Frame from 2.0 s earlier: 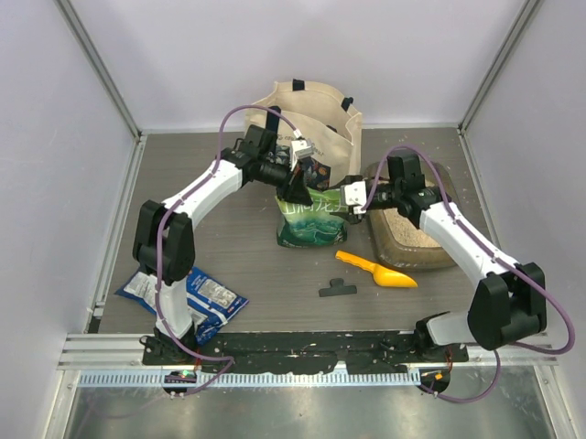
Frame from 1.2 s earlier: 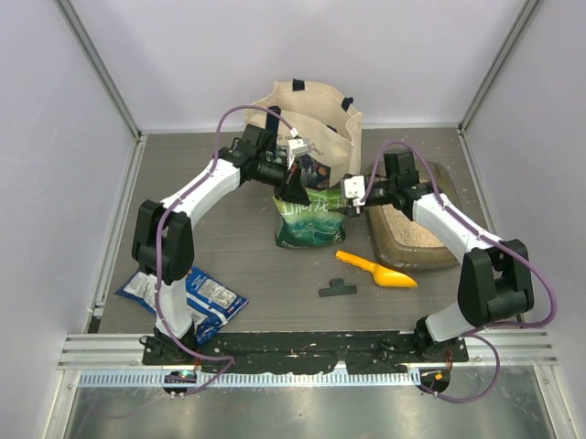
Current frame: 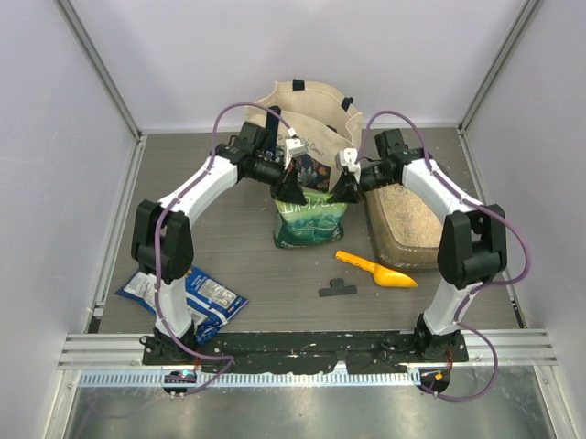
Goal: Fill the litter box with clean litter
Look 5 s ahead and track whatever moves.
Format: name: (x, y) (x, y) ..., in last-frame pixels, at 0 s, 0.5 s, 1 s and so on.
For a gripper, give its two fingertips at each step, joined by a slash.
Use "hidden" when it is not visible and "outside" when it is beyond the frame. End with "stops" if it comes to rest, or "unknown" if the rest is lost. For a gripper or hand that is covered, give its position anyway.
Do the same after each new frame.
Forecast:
robot's left gripper: (306, 200)/(307, 203) (300, 204)/(300, 204) (292, 199)/(294, 203) (324, 183)/(325, 194) (321, 198)/(321, 199) (317, 194)/(317, 194) (317, 195)/(317, 195) (317, 195)/(317, 195) (316, 196)/(317, 198) (297, 205)/(298, 212) (290, 211)/(290, 212)
robot's right gripper: (329, 200)/(329, 197) (332, 203)/(332, 201) (332, 201)/(332, 201) (332, 197)/(332, 197) (332, 197)/(333, 196) (337, 192)/(343, 168) (326, 205)/(327, 181) (322, 201)/(320, 181) (319, 199)/(319, 198) (321, 206)/(321, 206) (321, 208)/(321, 208)

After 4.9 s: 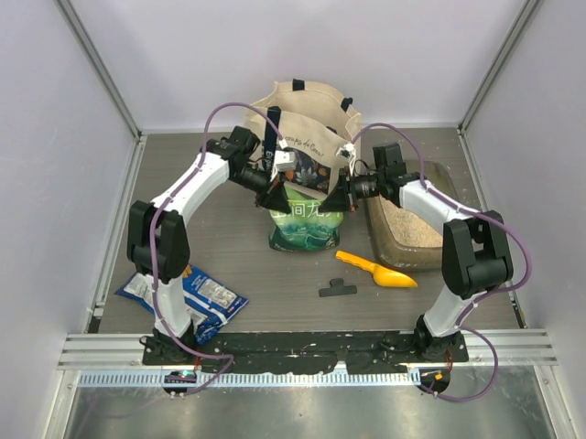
black bag clip: (338, 288) (338, 288) (338, 288) (338, 288) (338, 288) (338, 288) (338, 288) (338, 288) (337, 289) (352, 247) (362, 206)
robot's left gripper: (290, 211)/(290, 211) (305, 200)/(306, 210) (323, 207)/(323, 208) (323, 206)/(323, 206) (337, 203)/(337, 207) (340, 204)/(340, 204) (341, 199)/(341, 199) (341, 198)/(341, 199) (341, 198)/(342, 198) (338, 191)/(343, 198) (322, 161)/(325, 183)
robot's right gripper: (320, 208)/(320, 208) (326, 205)/(326, 205) (328, 205)/(328, 203) (340, 202)/(340, 200) (340, 202)/(341, 202) (364, 201)/(371, 188) (353, 284)/(350, 271) (340, 284)/(339, 272) (339, 285)/(339, 285) (357, 246)/(357, 246) (372, 206)/(372, 205)

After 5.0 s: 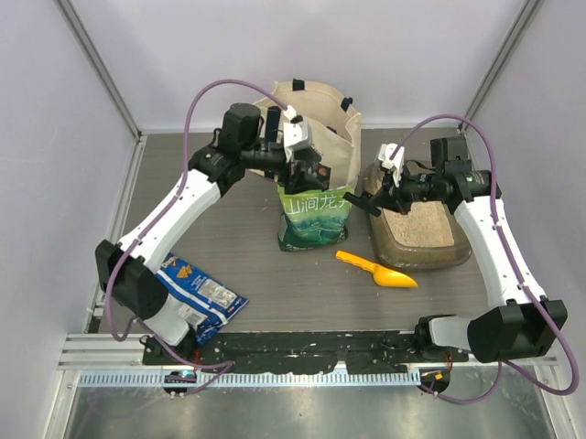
black bag clip: (363, 202) (354, 184) (351, 183) (348, 184) (347, 183) (345, 183) (344, 184) (344, 185) (353, 186) (361, 187) (363, 187)
robot's left gripper: (322, 162)/(324, 186) (336, 181)/(335, 200) (340, 177)/(340, 193) (341, 183)/(341, 184) (336, 183)/(336, 183) (335, 184)/(335, 185) (335, 184)/(335, 184) (334, 179)/(335, 188) (321, 167)/(326, 180) (326, 180)/(327, 192) (330, 191)/(330, 203)
robot's right gripper: (371, 202)/(371, 201) (363, 183)/(363, 182) (359, 183)/(359, 183) (357, 184)/(357, 183) (357, 183)/(367, 167) (349, 183)/(355, 168) (346, 185)/(349, 174) (345, 179)/(345, 178) (356, 168)/(357, 166) (362, 180)/(363, 178) (362, 184)/(362, 181)

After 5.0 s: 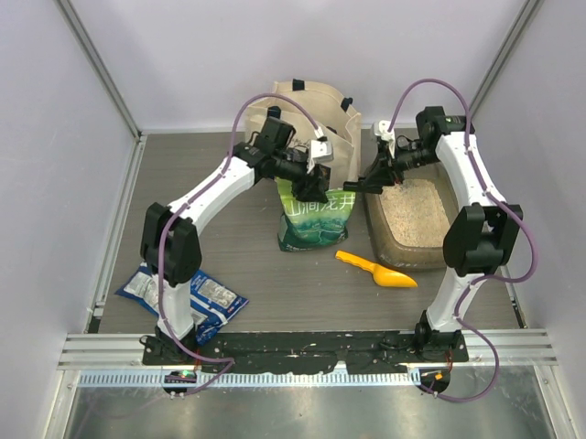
green litter bag: (315, 216) (315, 217) (315, 219) (311, 217) (304, 217) (302, 219) stops
black bag clip: (363, 187) (362, 187) (365, 188) (366, 193) (361, 200) (354, 206) (339, 208) (329, 207) (321, 207) (313, 207) (314, 208)
robot's left gripper: (329, 189)/(329, 202) (336, 197)/(336, 205) (336, 203)/(337, 203) (331, 206)/(331, 206) (320, 209)/(320, 210) (321, 209)/(321, 209) (316, 202)/(315, 211) (288, 203)/(288, 209) stops
robot's right gripper: (363, 184)/(363, 181) (361, 187)/(360, 184) (366, 183)/(366, 179) (367, 189)/(367, 185) (360, 201)/(360, 198) (354, 205)/(353, 202) (337, 205)/(337, 202) (327, 205)/(328, 201) (317, 203)/(317, 200) (313, 204)/(313, 201) (313, 205)/(313, 202)

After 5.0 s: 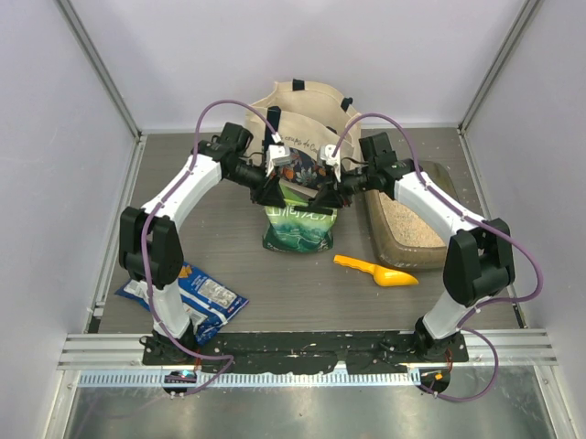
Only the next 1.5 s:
robot's left gripper: (285, 203)/(286, 206) (279, 189)/(282, 202) (245, 171)/(262, 196) (220, 186)/(248, 201)
robot's right gripper: (313, 205)/(313, 202) (315, 217)/(317, 204) (331, 188)/(350, 173) (382, 189)/(411, 183)

